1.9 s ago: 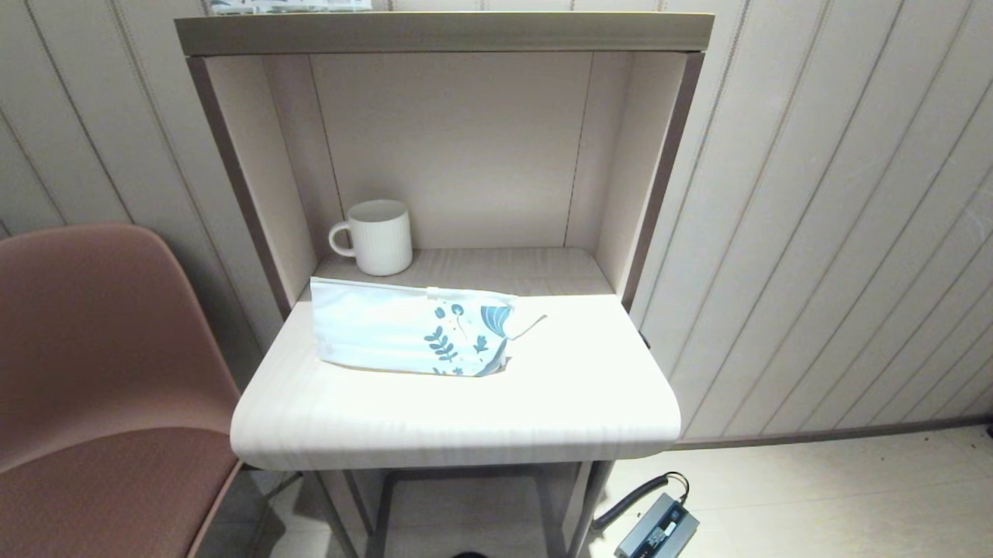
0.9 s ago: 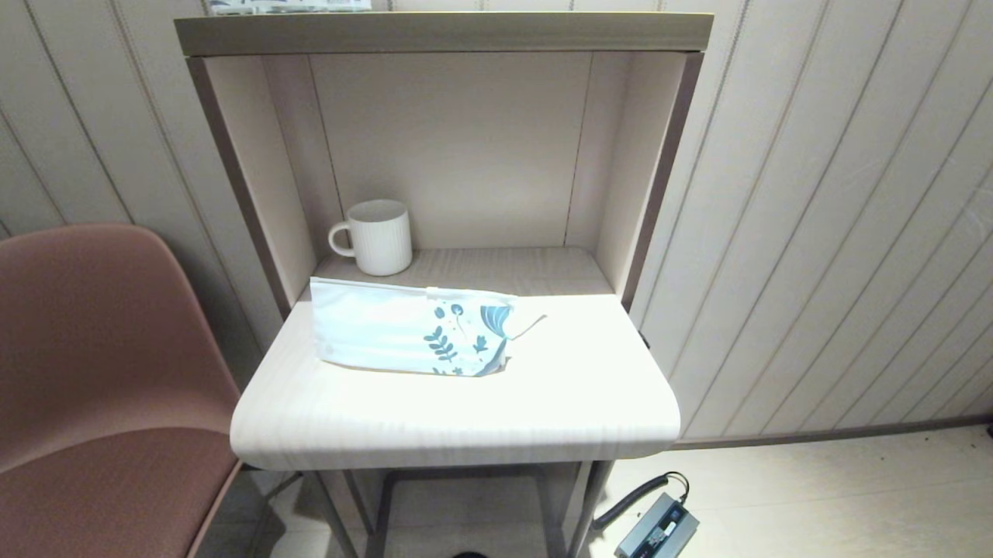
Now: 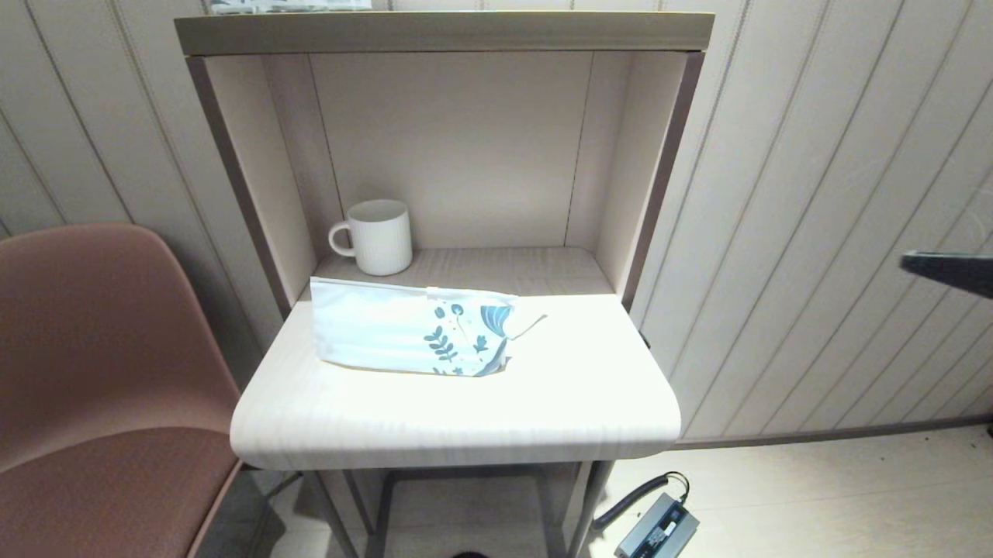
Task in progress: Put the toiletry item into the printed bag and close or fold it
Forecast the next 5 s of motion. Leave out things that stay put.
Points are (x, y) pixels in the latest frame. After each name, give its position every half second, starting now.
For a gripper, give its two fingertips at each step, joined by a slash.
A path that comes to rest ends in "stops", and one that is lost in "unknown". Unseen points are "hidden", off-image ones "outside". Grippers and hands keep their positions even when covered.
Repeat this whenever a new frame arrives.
leaf-printed zip bag: (411, 329) (411, 329) (411, 329) (411, 329) (411, 329) (411, 329) (409, 329) (403, 328) (403, 324) (428, 326) (452, 328)
robot's right gripper: (883, 268)/(886, 268) (614, 288)/(629, 286) (590, 308)/(591, 308) (580, 313)/(585, 311) (530, 325)/(554, 308) (487, 336)/(516, 308) (449, 333)/(483, 303) (447, 334)/(472, 311) (461, 323)/(462, 321) (491, 333)/(492, 331) (581, 301)/(582, 299)

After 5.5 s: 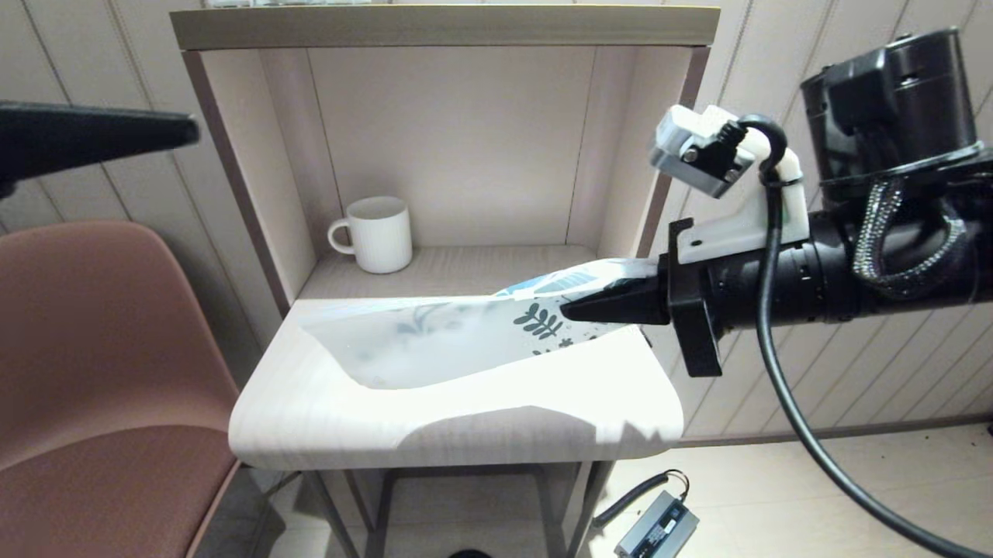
leaf-printed zip bag: (475, 330) (463, 320) (445, 337) (436, 325) (432, 319) (431, 319) (430, 318) (431, 326) stops
robot's left gripper: (199, 127)/(200, 127) (409, 151)/(410, 153) (434, 185)/(444, 209) (446, 199)/(471, 262) (452, 235)/(477, 314) (479, 240)/(508, 317) (480, 251)/(509, 326) (487, 280)/(495, 300) (488, 296)/(490, 299) (485, 279)/(495, 305) (470, 264)/(492, 320)
robot's right gripper: (564, 312)/(565, 309) (546, 302)/(547, 300) (535, 317)/(536, 315) (517, 306)/(518, 304) (511, 299)/(512, 298) (510, 298)/(511, 296) stops

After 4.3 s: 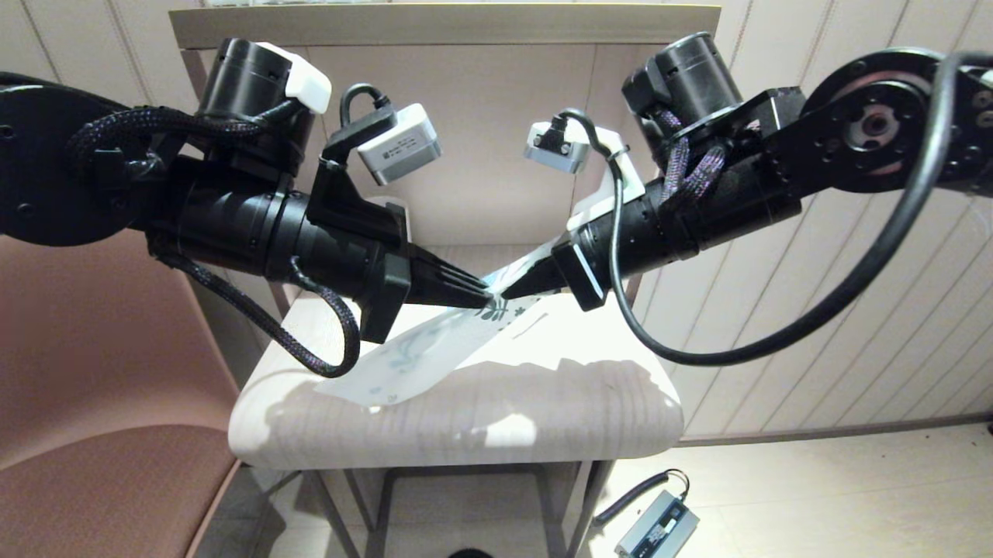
leaf-printed zip bag: (433, 333) (432, 329) (431, 325) (430, 325) (429, 325) stops
robot's left gripper: (489, 292)/(490, 296) (480, 271)/(497, 317) (466, 258)/(492, 320) (459, 243)/(491, 309) (447, 243)/(479, 311) (447, 244)/(476, 305) (455, 275)/(458, 282) (456, 284)/(457, 285) (449, 266)/(467, 306) (447, 245)/(474, 303) (451, 259)/(465, 291)

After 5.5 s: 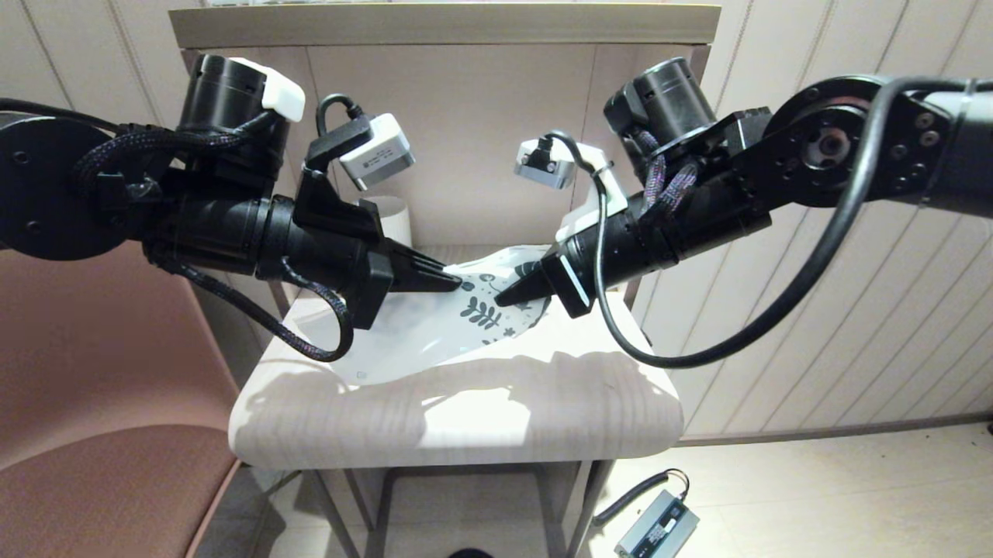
leaf-printed zip bag: (419, 318) (433, 317) (445, 315) (451, 313) (459, 309) (464, 306) (468, 306) (469, 304) stops
robot's left gripper: (457, 276)/(459, 279) (428, 293)/(430, 296) (414, 303)/(415, 306) (397, 312)/(398, 315) (382, 322)/(384, 325) (380, 330)/(381, 333) (375, 330)/(376, 333) (366, 317)/(367, 319) (366, 311)/(367, 314) stops
robot's right gripper: (497, 301)/(499, 299) (512, 292)/(513, 290) (520, 286)/(521, 285) (523, 283)/(525, 282) (529, 278)/(531, 276) stops

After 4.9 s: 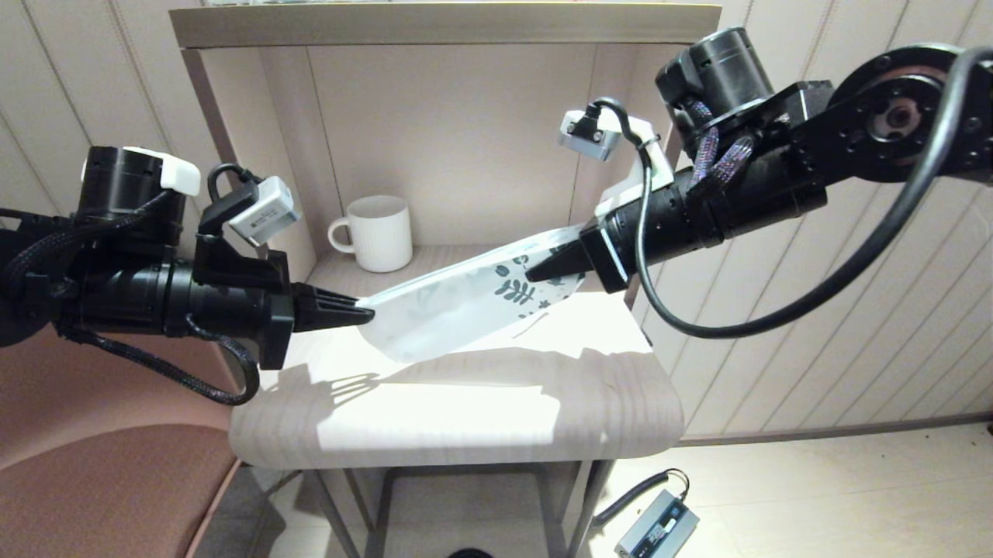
leaf-printed zip bag: (469, 298) (470, 298) (470, 299) (470, 295) (470, 292) (471, 296) (472, 300) (476, 292) (497, 265) (541, 236) (582, 216)
robot's left gripper: (366, 309)/(368, 312) (366, 310)/(367, 312) (365, 304)/(366, 307) (370, 287)/(371, 289) (370, 279)/(371, 281) (369, 279)/(370, 281) (364, 268)/(377, 290) (352, 269)/(375, 308) (328, 269)/(355, 314) (334, 285)/(361, 333) (426, 293)/(462, 336)
robot's right gripper: (534, 274)/(535, 272) (536, 272)/(537, 270) (537, 276)/(538, 275) (532, 284)/(533, 282) (532, 282)/(533, 281) (532, 286)/(534, 284) (533, 286)/(534, 284) (536, 282)/(537, 280) (567, 251)/(568, 249) (613, 224)/(614, 223) (667, 196)/(669, 196)

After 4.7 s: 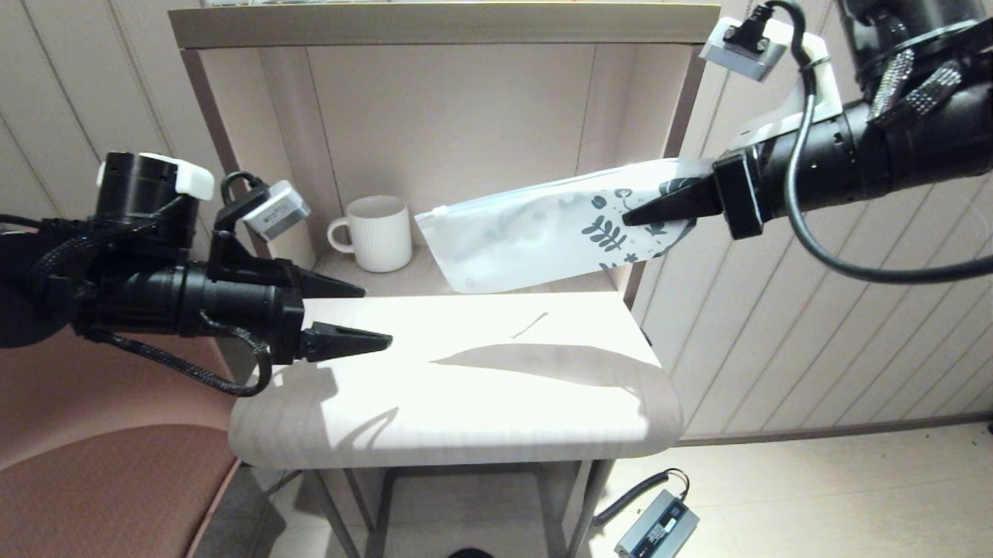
leaf-printed zip bag: (555, 226) (596, 211) (636, 195) (663, 185) (661, 188) (659, 192) (659, 195) (658, 198) (621, 223) (556, 263) (517, 285)
small white toiletry packet: (523, 321) (523, 321) (523, 321) (523, 321) (523, 321) (515, 316) (490, 301) (465, 286) (426, 239) (416, 179) (498, 192)
robot's left gripper: (362, 291)/(390, 337) (452, 290)/(492, 331) (500, 297)/(549, 332) (509, 313)/(552, 343) (512, 334)/(533, 352) (518, 339)/(523, 343) (517, 326)/(521, 329) (484, 304)/(488, 306) (383, 243)/(387, 246) (383, 186)/(387, 189) (471, 191)/(476, 194)
robot's right gripper: (629, 218)/(630, 217) (686, 186)/(687, 186) (728, 176)/(729, 176) (735, 182)/(735, 181) (733, 187)/(733, 187) (734, 189)/(735, 189) (736, 187)/(736, 187) (734, 189)/(734, 188) (703, 226)/(703, 225) (612, 249)/(614, 248) (577, 276)/(579, 274)

